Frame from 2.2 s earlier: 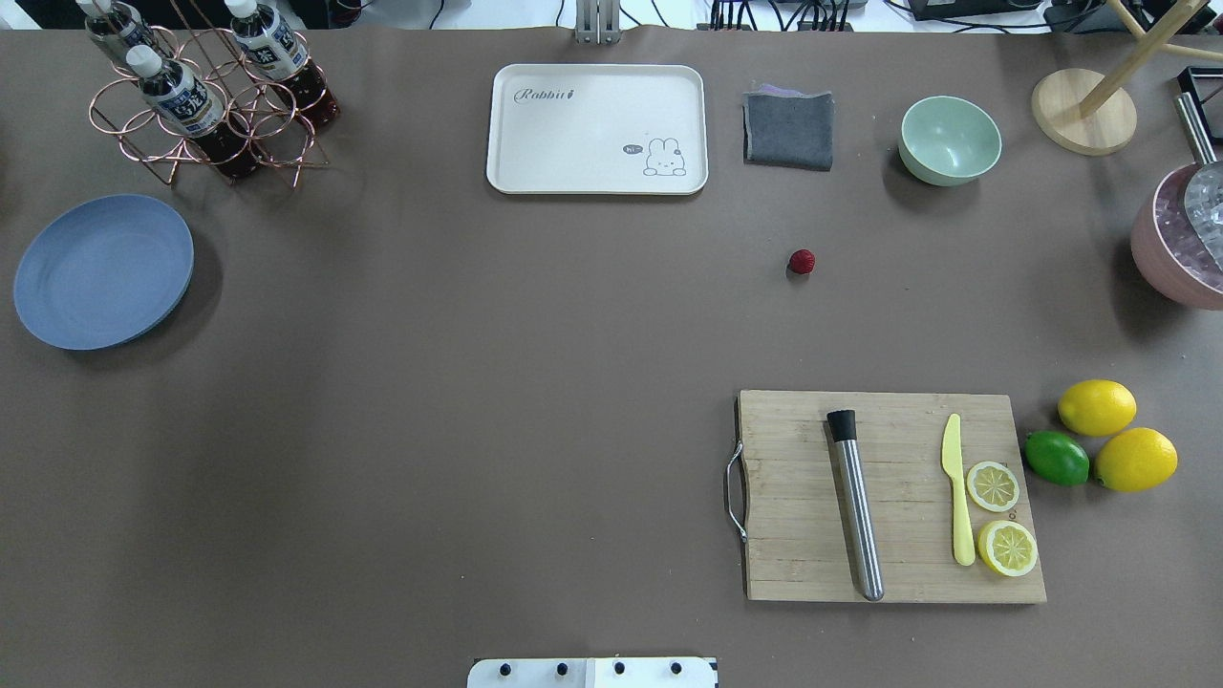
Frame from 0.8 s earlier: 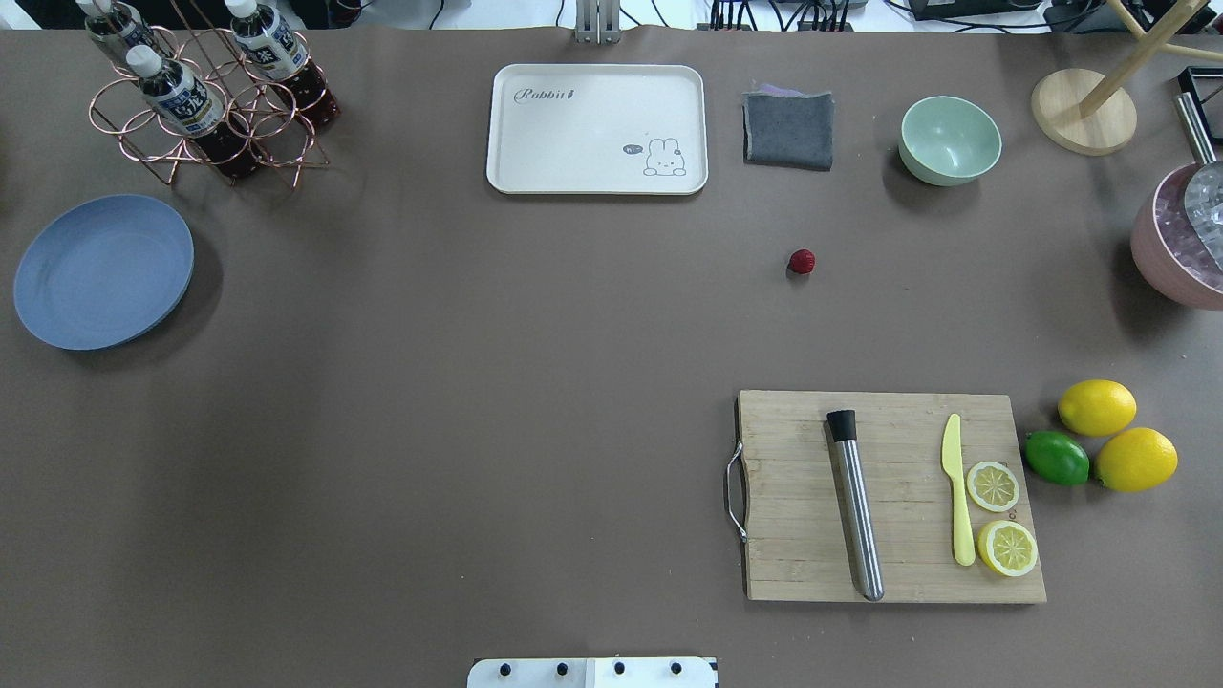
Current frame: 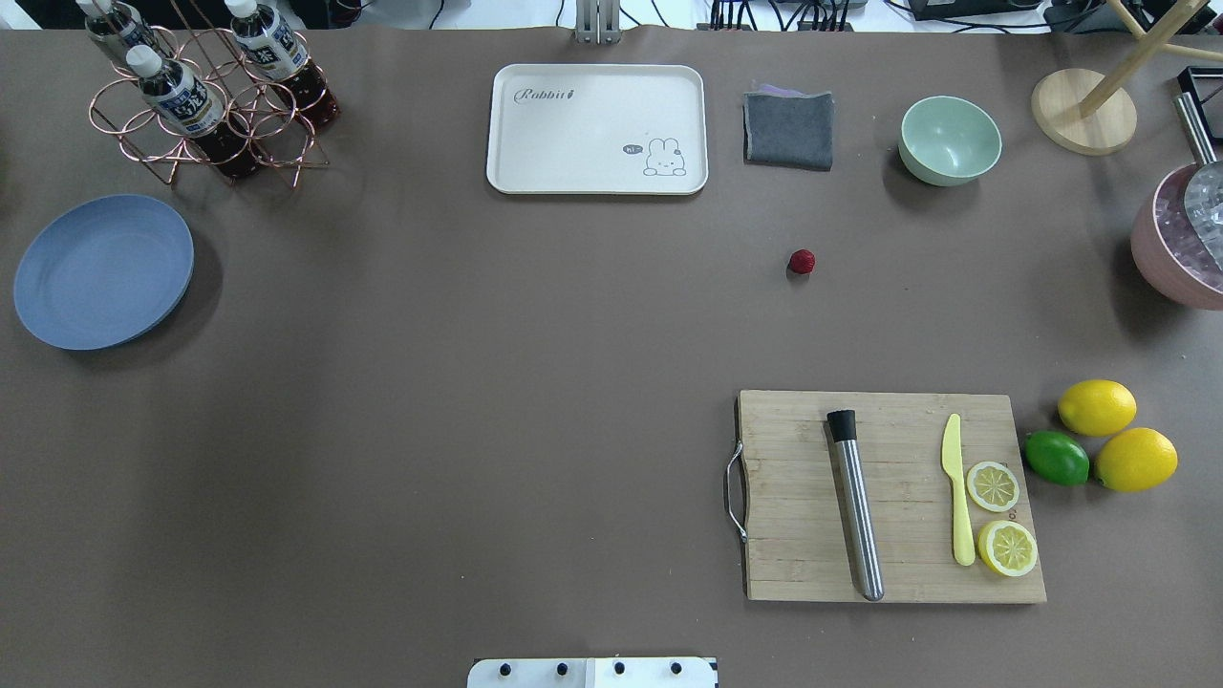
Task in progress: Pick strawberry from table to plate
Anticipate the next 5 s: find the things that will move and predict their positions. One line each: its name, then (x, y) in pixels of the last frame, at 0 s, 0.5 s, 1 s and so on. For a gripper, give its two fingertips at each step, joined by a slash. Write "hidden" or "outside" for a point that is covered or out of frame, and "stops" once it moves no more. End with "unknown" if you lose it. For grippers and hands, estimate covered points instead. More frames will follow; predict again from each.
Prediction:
robot's left gripper: outside outside outside outside outside outside/(31, 245) outside/(55, 262) outside/(55, 263) outside/(52, 254) outside/(35, 251) outside/(39, 245)
robot's right gripper: outside outside outside (1200, 191)/outside (1072, 195)/(1143, 203) (1012, 193)/(1083, 205) (990, 194)/(1060, 206) (975, 187)/(1046, 200) stops

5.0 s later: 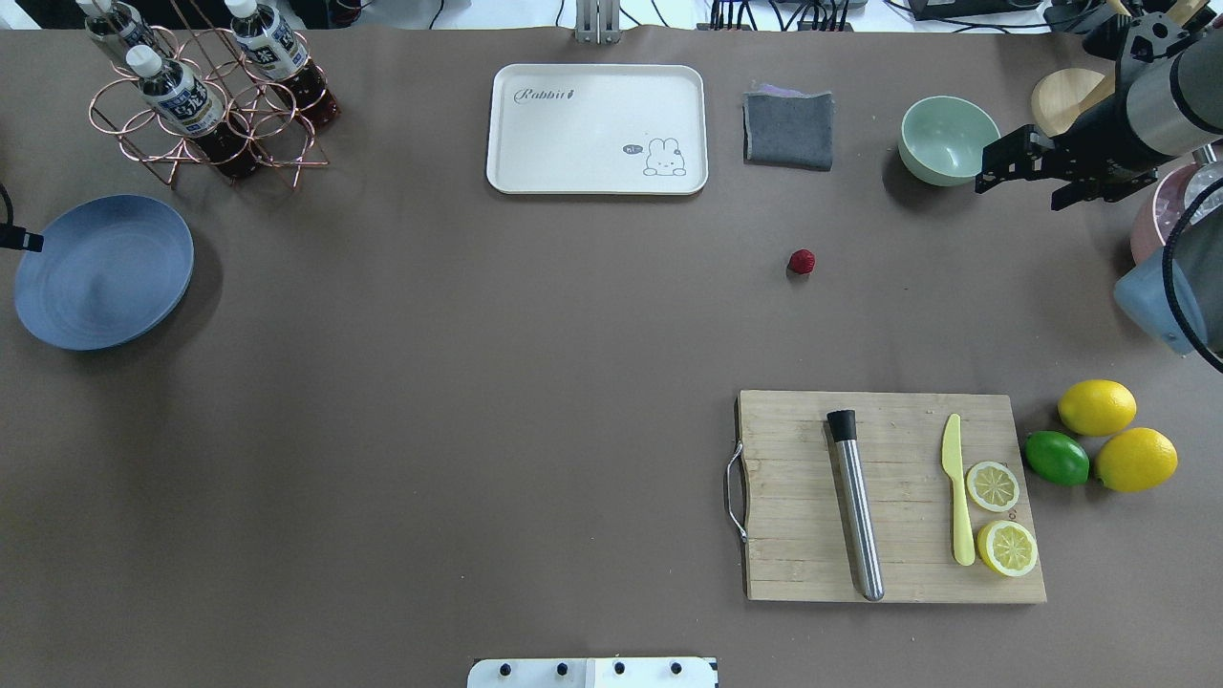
blue plate: (103, 271) (103, 271) (107, 272) (121, 280) (162, 263) (216, 233) (387, 264) (520, 314) (575, 365) (605, 392) (595, 382)
robot's left gripper: outside/(40, 245) (15, 251)/(73, 260) (31, 266)/(73, 272) (52, 275)/(58, 275) (68, 266)/(71, 265) (141, 250)/(143, 249) (316, 288)/(319, 286) (437, 341)/(441, 339) (507, 403)/(510, 401) (523, 418)/(526, 417) (506, 398)/(517, 393)
robot's right gripper: (980, 186)/(1051, 201) (980, 186)/(1051, 201) (981, 184)/(1053, 200) (990, 191)/(1062, 207) (999, 199)/(1071, 215) (981, 202)/(1052, 217) (941, 199)/(1012, 212) (860, 202)/(930, 217) (811, 230)/(881, 243) (797, 249)/(866, 261) (792, 256)/(860, 270)

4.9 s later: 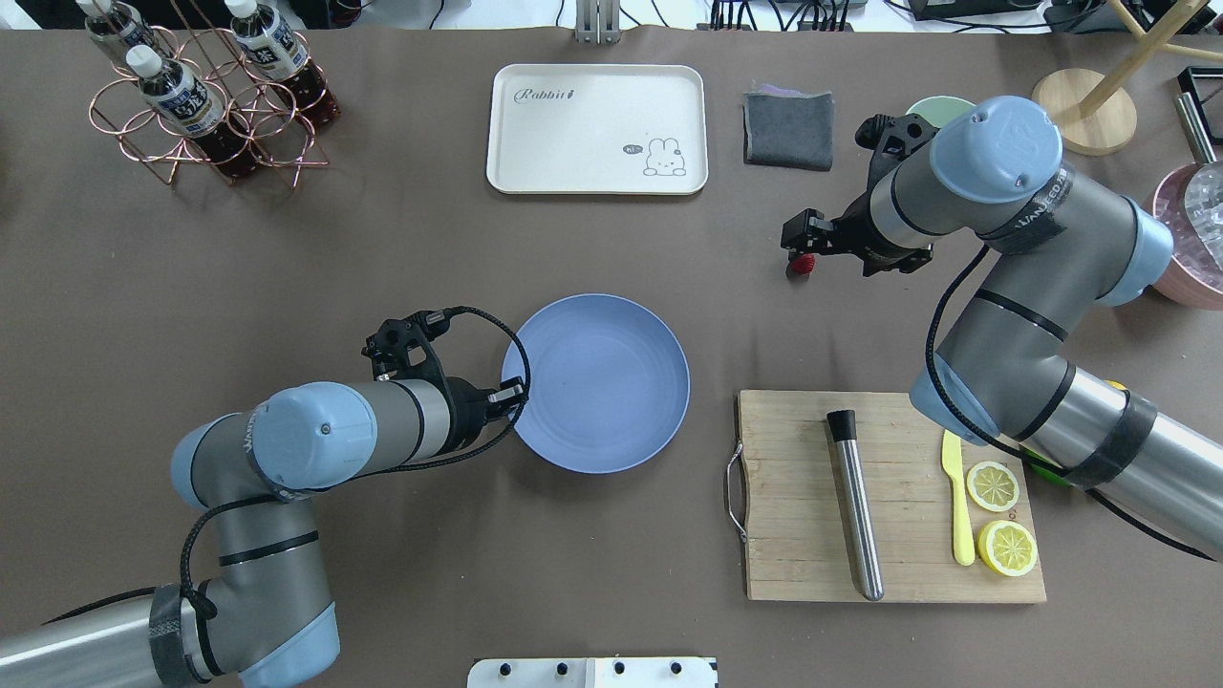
red strawberry: (803, 262) (803, 262) (803, 262) (803, 262) (803, 254) (803, 235) (772, 238) (685, 292) hidden hidden hidden
robot's left gripper: (513, 404)/(518, 402) (469, 366)/(514, 345) (441, 334)/(499, 305) (431, 321)/(489, 291) (421, 311)/(479, 279) (415, 303)/(473, 275) (354, 266)/(417, 250) (234, 213)/(300, 202) (119, 223)/(187, 222) (88, 230)/(156, 231) (89, 229)/(157, 231)
robot's right gripper: (793, 254)/(861, 268) (783, 262)/(850, 274) (779, 256)/(844, 262) (775, 250)/(836, 253) (787, 262)/(810, 263) (790, 233)/(812, 235) (764, 229)/(787, 231) (676, 285)/(701, 286) (594, 373)/(620, 372) (576, 370)/(601, 369) (573, 360)/(614, 359)

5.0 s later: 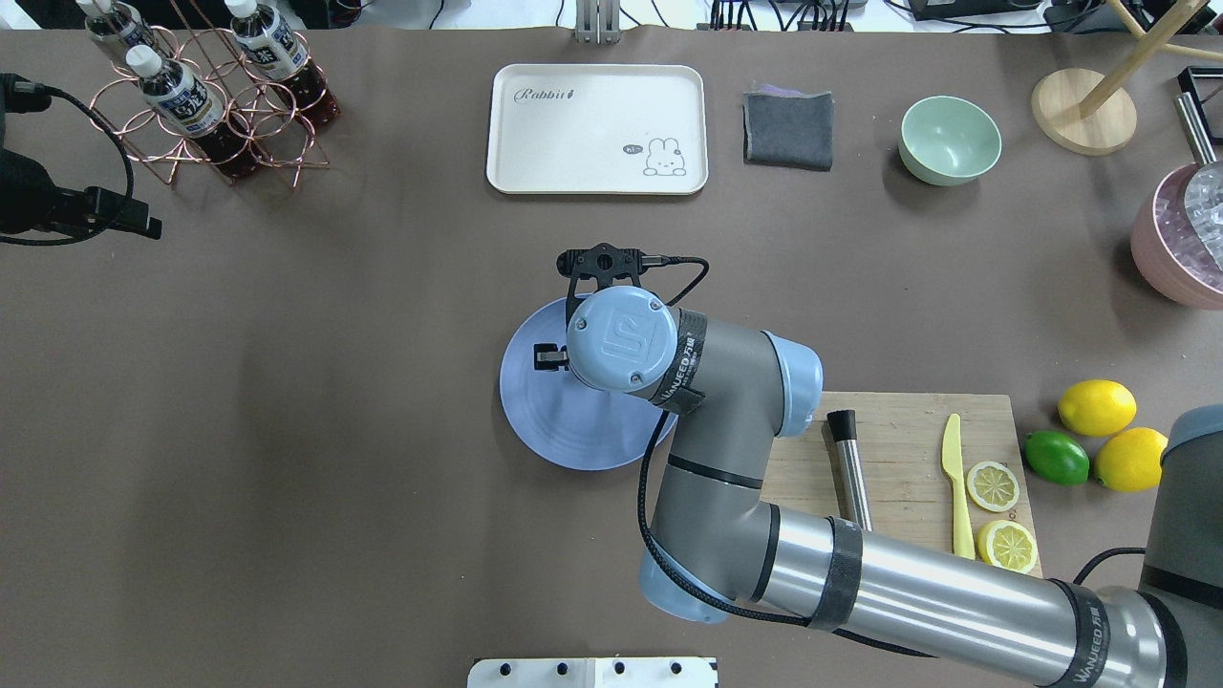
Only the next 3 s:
robot's left gripper: (89, 229)/(157, 231) (89, 229)/(157, 230) (65, 226)/(134, 230) outside/(2, 229) outside outside outside
robot's right gripper: (572, 360)/(615, 359) (577, 319)/(656, 324) (766, 246)/(850, 244) (999, 225)/(1086, 213) outside outside outside

